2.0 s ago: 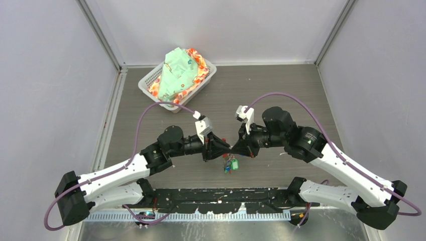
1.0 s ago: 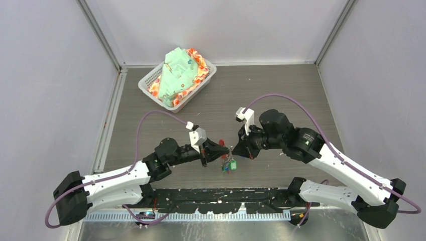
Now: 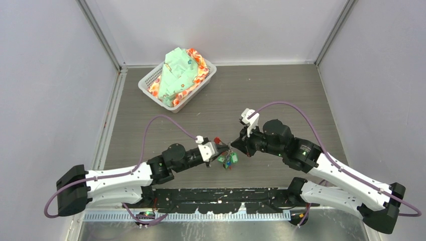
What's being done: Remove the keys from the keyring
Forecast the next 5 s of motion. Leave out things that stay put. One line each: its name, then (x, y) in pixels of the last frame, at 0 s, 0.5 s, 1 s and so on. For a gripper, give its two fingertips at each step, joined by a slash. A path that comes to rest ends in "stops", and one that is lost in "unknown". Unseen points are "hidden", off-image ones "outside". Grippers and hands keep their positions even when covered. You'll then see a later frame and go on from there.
keyring with red handle and colourful tagged keys: (226, 154) (229, 154) (229, 154) (226, 148) (224, 143) (223, 149) (223, 152) (222, 154) stops
robot's left gripper: (229, 148)/(230, 148) (230, 146)/(230, 146) (228, 146)/(228, 147) (230, 145)/(231, 147) (224, 149)/(227, 153) (220, 143)/(224, 147) (221, 143)/(224, 148) (219, 143)/(223, 147) stops
robot's right gripper: (233, 142)/(233, 141) (233, 140)/(234, 139) (232, 140)/(232, 140) (233, 139)/(233, 139) (230, 130)/(230, 130) (228, 136)/(229, 136) (223, 143)/(224, 143) stops

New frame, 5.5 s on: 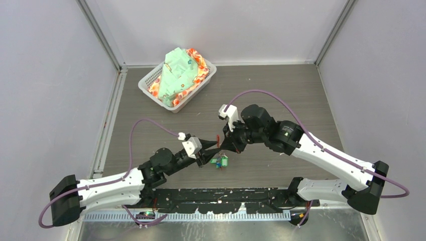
keyring with red handle and colourful tagged keys: (219, 155) (219, 155) (221, 156) (224, 153) (229, 149) (227, 148) (223, 151) (220, 154) stops
robot's right gripper: (222, 146)/(222, 146) (222, 147)/(222, 146) (223, 147)/(224, 147) (227, 145)/(227, 145) (229, 137)/(230, 137) (227, 140)/(228, 140) (227, 145)/(227, 144) stops

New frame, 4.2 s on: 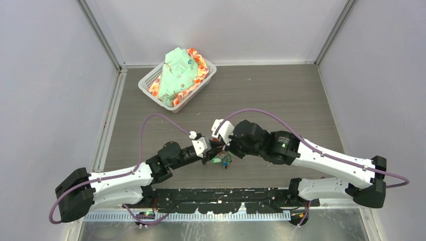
robot's right gripper: (227, 146)/(227, 145) (228, 145)/(228, 144) (228, 144)/(229, 144) (234, 140)/(234, 139) (234, 139)/(234, 139) (232, 144)/(232, 143) (231, 145)/(231, 145) (231, 145)/(231, 144) (231, 146)/(231, 145) (231, 142)/(231, 141) (233, 139)/(234, 138)

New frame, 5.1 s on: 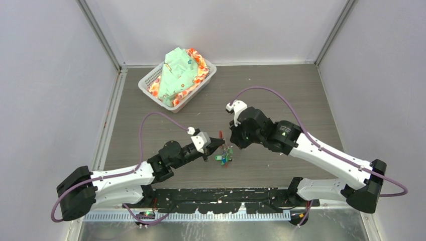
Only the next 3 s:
keyring with red handle and colourful tagged keys: (224, 151) (221, 148) (217, 146) (216, 143) stops
robot's left gripper: (224, 140)/(225, 140) (219, 136)/(219, 136) (220, 126)/(221, 126) (216, 123)/(224, 126) (205, 120)/(223, 127) (196, 120)/(215, 123) (192, 122)/(212, 125)
robot's right gripper: (233, 139)/(233, 139) (244, 134)/(245, 134) (255, 131)/(256, 131) (255, 126)/(260, 128) (249, 124)/(267, 129) (256, 112)/(274, 119) (257, 112)/(276, 119)

